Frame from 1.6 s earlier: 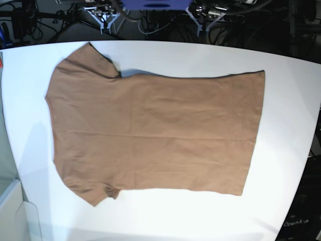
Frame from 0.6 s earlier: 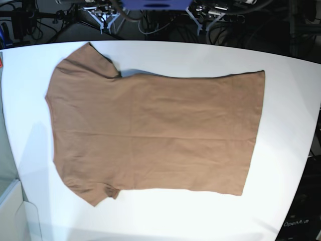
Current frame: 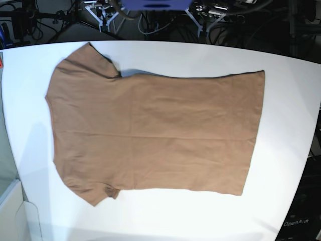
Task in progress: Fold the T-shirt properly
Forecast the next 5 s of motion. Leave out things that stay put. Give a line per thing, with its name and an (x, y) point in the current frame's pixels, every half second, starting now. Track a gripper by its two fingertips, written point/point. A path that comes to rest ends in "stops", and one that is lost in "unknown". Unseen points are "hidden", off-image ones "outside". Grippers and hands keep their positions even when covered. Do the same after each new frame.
robot's left gripper: (199, 19)/(199, 19) (198, 20)/(198, 19) (201, 10)/(200, 10) outside outside outside outside outside (238, 36)/(237, 35) (241, 54)/(241, 54) (252, 61)/(252, 61)
robot's right gripper: (109, 16)/(109, 16) (108, 11)/(107, 11) (105, 1)/(105, 1) outside outside outside outside (70, 5)/(69, 5) (75, 33)/(74, 33) (84, 45)/(82, 45) (95, 46)/(84, 49)

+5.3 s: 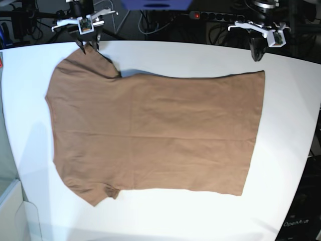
robot's left gripper: (252, 62)/(252, 62) (258, 63)/(257, 63) (257, 63)/(257, 63) (257, 62)/(257, 62) (257, 63)/(257, 63) (257, 64)/(257, 64) (257, 64)/(257, 64) (258, 64)/(257, 64) (257, 64)/(257, 64) (262, 65)/(262, 65) (262, 65)/(262, 65)
robot's right gripper: (93, 52)/(83, 54) (97, 52)/(87, 55) (97, 52)/(87, 55) (95, 53)/(85, 55) (85, 56)/(84, 57) (83, 57)/(83, 58) (77, 58)/(77, 58) (89, 62)/(73, 62) (73, 68)/(63, 65) (77, 59)/(68, 55) (85, 60)/(76, 55)

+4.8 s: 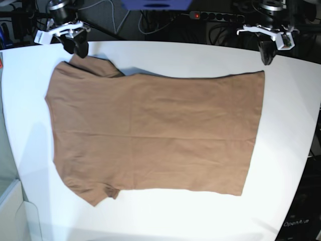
robot's left gripper: (262, 65)/(262, 65) (262, 65)/(262, 65) (262, 65)/(262, 65) (263, 69)/(262, 69) (263, 68)/(262, 68) (276, 70)/(274, 70) (280, 72)/(266, 73) (266, 76)/(253, 77) (274, 74)/(262, 78) (264, 79)/(253, 82) (257, 84)/(256, 84)
robot's right gripper: (84, 59)/(74, 55) (90, 61)/(81, 57) (82, 60)/(72, 56) (84, 64)/(75, 60) (87, 63)/(86, 63) (85, 63)/(84, 63) stops

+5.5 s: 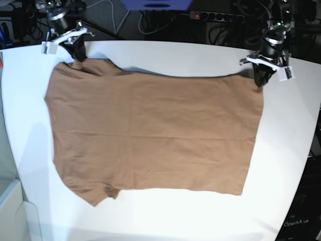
brown T-shirt: (148, 130) (149, 132) (149, 138) (149, 147) (148, 150) (148, 152) stops
robot's left gripper: (258, 87)/(257, 87) (263, 86)/(262, 86) (261, 104)/(259, 104) (260, 136)/(259, 136) (259, 143)/(258, 144) (259, 153)/(257, 153) (260, 154)/(259, 154) (256, 161)/(254, 161) (257, 161)/(254, 161) (260, 160)/(252, 161) (251, 146)/(250, 146)
robot's right gripper: (82, 63)/(81, 62) (71, 80)/(70, 80) (74, 99)/(73, 99) (77, 135)/(76, 135) (73, 150)/(72, 149) (72, 152)/(71, 152) (80, 157)/(79, 156) (84, 150)/(83, 150) (89, 148)/(78, 146) (80, 136)/(68, 134) (70, 130)/(69, 130)

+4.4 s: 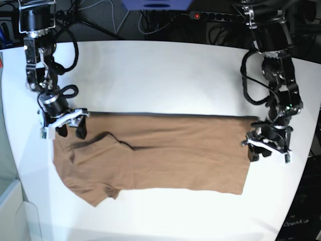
brown T-shirt: (147, 153) (147, 153) (147, 152) (147, 141) (149, 122) (148, 104) (149, 100) (150, 98) stops
robot's left gripper: (263, 158)/(251, 160) (254, 150)/(252, 150) (247, 136)/(246, 136) (249, 123)/(248, 123) (250, 92)/(249, 92) (251, 79)/(249, 78) (257, 73)/(255, 73) (257, 85)/(256, 85) (271, 111)/(270, 111) (272, 118)/(271, 118) (272, 112)/(271, 112)
robot's right gripper: (85, 140)/(70, 138) (69, 134)/(68, 134) (73, 124)/(72, 124) (73, 107)/(72, 106) (76, 81)/(76, 81) (71, 62)/(71, 62) (70, 69)/(69, 69) (67, 79)/(66, 79) (64, 134)/(60, 135) (84, 154)/(72, 158) (88, 153)/(77, 156)

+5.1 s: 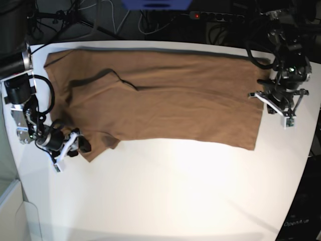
brown T-shirt: (151, 97) (151, 97) (151, 97) (151, 97) (151, 97) (151, 97) (151, 97) (153, 97) (154, 95) (156, 88) (157, 80)
robot's left gripper: (272, 112)/(271, 112) (272, 111)/(270, 111) (271, 112)/(270, 112) (285, 143)/(269, 144) (269, 139)/(255, 141) (261, 144)/(247, 145) (252, 144)/(251, 144) (257, 149)/(256, 149) (254, 141)/(252, 141) (255, 128)/(253, 128) (264, 113)/(262, 112)
robot's right gripper: (90, 153)/(79, 156) (91, 155)/(80, 159) (88, 154)/(87, 154) (88, 153)/(87, 153) (88, 153)/(87, 153) (88, 153)/(87, 153) (88, 153)/(87, 153) (88, 153)/(86, 153) (86, 144)/(85, 144) (77, 124)/(76, 125) (68, 108)/(67, 109)

